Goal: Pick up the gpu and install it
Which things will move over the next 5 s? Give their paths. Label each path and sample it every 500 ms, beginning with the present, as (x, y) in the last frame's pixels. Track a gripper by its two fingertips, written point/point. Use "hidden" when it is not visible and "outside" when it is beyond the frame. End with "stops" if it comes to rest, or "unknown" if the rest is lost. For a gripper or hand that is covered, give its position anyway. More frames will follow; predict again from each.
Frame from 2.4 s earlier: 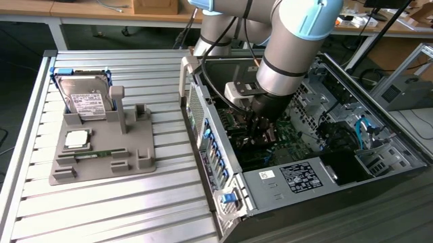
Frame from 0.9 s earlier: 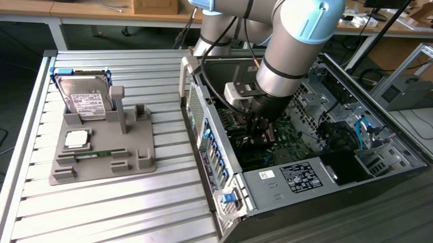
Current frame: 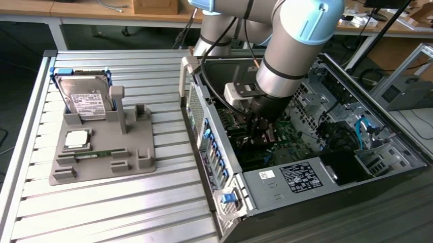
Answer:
gripper: (245, 139)/(247, 145) (244, 137)/(248, 146) (244, 136)/(249, 146) (246, 131)/(251, 142) (246, 129)/(250, 138) (247, 131)/(248, 134) (253, 132)/(253, 132) (260, 132)/(260, 132) (267, 131)/(267, 131) (273, 130)/(273, 130) (274, 130)/(274, 130)

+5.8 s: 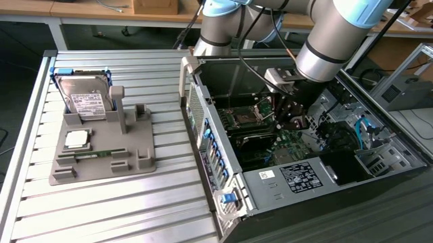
gripper: (274, 130)/(274, 130) (270, 130)/(270, 130) (263, 131)/(263, 131) (259, 132)/(259, 132) (253, 133)/(253, 133) (248, 133)/(249, 133) (243, 134)/(243, 134) (240, 135)/(240, 135) (239, 135)/(239, 135) stops

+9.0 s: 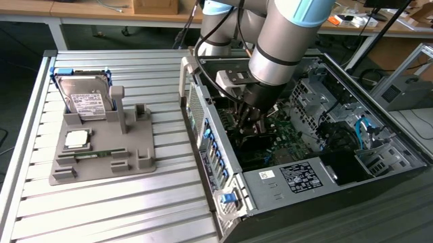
gripper: (237, 136)/(237, 136) (236, 137)/(236, 137) (236, 138)/(236, 138) (236, 140)/(236, 140) (236, 141)/(236, 141) (235, 142)/(235, 142) (235, 141)/(235, 141) (236, 139)/(236, 139) (238, 137)/(238, 137) (246, 136)/(246, 136) (254, 134)/(254, 134)

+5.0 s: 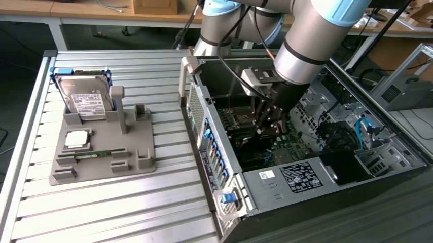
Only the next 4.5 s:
gripper: (254, 134)/(254, 134) (252, 132)/(252, 132) (248, 133)/(249, 133) (247, 131)/(247, 131) (240, 132)/(240, 132) (233, 133)/(233, 133) (230, 134)/(230, 134) (226, 134)/(226, 134) stops

